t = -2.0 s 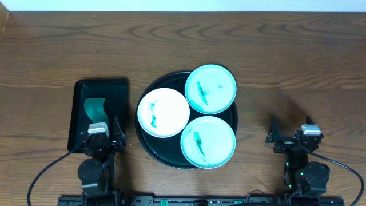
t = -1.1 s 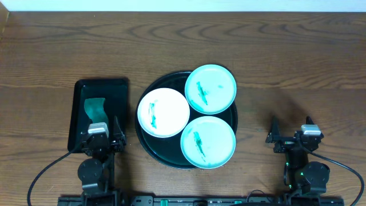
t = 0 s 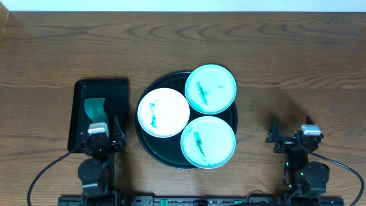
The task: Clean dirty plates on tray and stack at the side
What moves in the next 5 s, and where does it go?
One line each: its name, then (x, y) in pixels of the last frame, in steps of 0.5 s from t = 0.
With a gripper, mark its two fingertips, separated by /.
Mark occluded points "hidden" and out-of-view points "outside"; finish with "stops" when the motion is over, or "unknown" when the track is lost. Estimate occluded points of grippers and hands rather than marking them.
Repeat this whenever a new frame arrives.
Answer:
robot's left gripper: (92, 120)/(115, 117) (92, 120)/(115, 117) (93, 120)/(115, 117) (92, 120)/(115, 117) (91, 120)/(114, 118) (86, 114)/(110, 112) (89, 110)/(113, 109) (99, 108)/(120, 106) (98, 105)/(120, 103) (89, 106)/(111, 103) (88, 106)/(111, 103)
robot's right gripper: (274, 116)/(306, 117) (274, 116)/(306, 117) (274, 116)/(306, 117) (273, 116)/(304, 117) (268, 117)/(299, 115) (269, 107)/(301, 104) (260, 91)/(287, 91) (251, 81)/(273, 81) (219, 88)/(234, 88) (188, 101)/(199, 100) (188, 105)/(198, 104)

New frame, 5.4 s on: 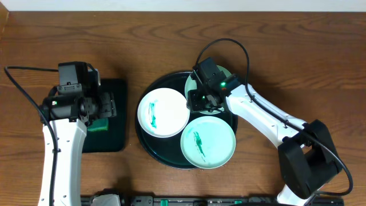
robot's right gripper: (188, 105)/(198, 104) (187, 107)/(197, 106) (187, 107)/(197, 106) (187, 107)/(196, 106) (187, 107)/(196, 106) (187, 107)/(196, 106) (188, 108)/(193, 107) (187, 112)/(194, 112) stops

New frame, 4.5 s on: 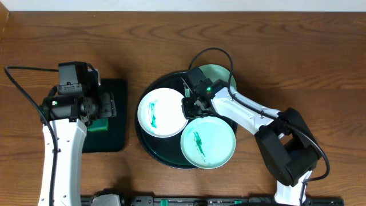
robot's left gripper: (88, 106)/(111, 103) (88, 106)/(111, 103) (88, 106)/(111, 103) (88, 106)/(111, 103) (88, 106)/(111, 103) (89, 103)/(111, 101) (95, 100)/(116, 98) (90, 100)/(109, 97) (86, 106)/(99, 104) (93, 110)/(101, 108) (98, 111)/(99, 111)

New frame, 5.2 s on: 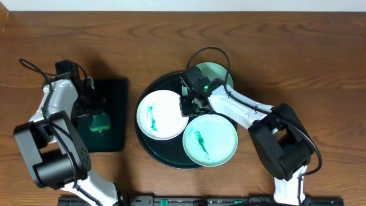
green sponge: (98, 115) (103, 105) (136, 106) (155, 117) (170, 122) (150, 119) (156, 116) (163, 113) (160, 114) (157, 116) (152, 116)
robot's left gripper: (98, 111)/(99, 110) (95, 101)/(96, 101) (138, 102)/(139, 102) (150, 114)/(151, 113) (170, 119)/(171, 119) (144, 115)/(145, 115) (161, 112)/(162, 112) (155, 109)/(156, 109) (159, 114)/(160, 114) (157, 106)/(158, 105) (159, 115)/(160, 115)

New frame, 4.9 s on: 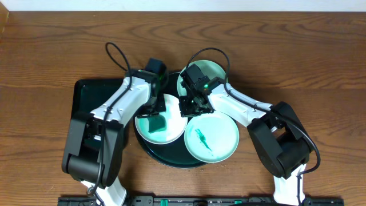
white plate: (161, 119) (161, 119) (161, 119) (164, 113) (165, 96) (164, 88) (169, 97) (220, 76) (268, 92) (265, 104) (265, 104)
green sponge: (155, 117) (139, 112) (123, 107) (112, 107) (112, 107) (112, 106) (112, 106) (112, 106) (111, 104) (112, 104) (114, 104)
robot's left gripper: (153, 115)/(154, 115) (164, 115)/(165, 115) (123, 101)/(124, 100) (106, 100)/(107, 99) (106, 100)/(107, 99) (106, 99)/(107, 98) (106, 99)/(107, 98) (106, 99)/(107, 98) (106, 97)/(107, 96) (107, 97)/(108, 96) (114, 99)/(115, 98)
robot's right gripper: (185, 112)/(185, 112) (185, 112)/(185, 112) (185, 112)/(185, 112) (185, 104)/(185, 104) (190, 85)/(190, 85) (186, 80)/(186, 80) (185, 91)/(185, 91) (245, 74)/(245, 74) (294, 97)/(294, 97) (285, 111)/(291, 114) (252, 109)/(259, 110)

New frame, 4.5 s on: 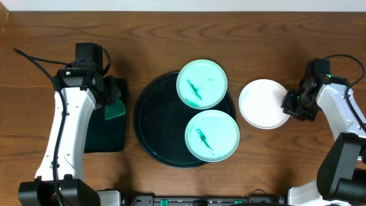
mint green plate: (212, 136) (212, 136) (212, 136) (212, 136) (197, 137) (166, 119) stops
green sponge: (112, 104) (114, 104) (117, 104) (119, 104) (119, 104) (119, 104) (120, 105) (141, 112) (157, 118) (160, 122) (157, 122)
robot's left gripper: (107, 97)/(108, 96) (114, 99)/(115, 98) (115, 98)/(116, 97) (114, 97)/(116, 96) (115, 96)/(116, 96) (115, 96)/(116, 96) (117, 99)/(118, 98) (145, 106)/(146, 106) (155, 115)/(157, 115) (170, 120)/(171, 119) (152, 120)/(153, 120)
robot's right gripper: (285, 111)/(291, 114) (252, 109)/(259, 110) (234, 124)/(242, 123) (233, 128)/(237, 127) (220, 127)/(220, 127) (191, 111)/(191, 111) (188, 116)/(188, 116) stops

